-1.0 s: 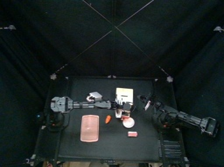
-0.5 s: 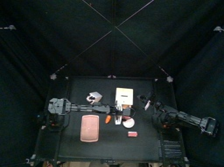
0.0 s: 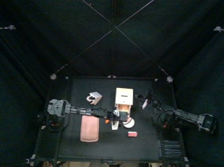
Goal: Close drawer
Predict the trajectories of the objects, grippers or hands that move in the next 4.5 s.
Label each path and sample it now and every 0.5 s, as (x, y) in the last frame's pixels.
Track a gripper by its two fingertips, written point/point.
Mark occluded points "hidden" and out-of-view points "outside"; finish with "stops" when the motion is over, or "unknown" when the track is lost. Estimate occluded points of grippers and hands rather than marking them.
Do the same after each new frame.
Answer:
wooden drawer with red front: (123, 111) (123, 111) (123, 111) (123, 111) (123, 110) (123, 109) (123, 107) (124, 105) (124, 103) (124, 102)
left gripper: (125, 122)/(126, 120) (124, 122)/(124, 120) (122, 122)/(123, 120) (122, 121)/(122, 120) (122, 121)/(122, 119) (123, 119)/(123, 118) (123, 116)/(124, 115) (124, 114)/(124, 112) (124, 112)/(125, 111) (125, 111)/(125, 110)
right gripper: (135, 96)/(136, 95) (133, 96)/(133, 95) (131, 96)/(131, 95) stops

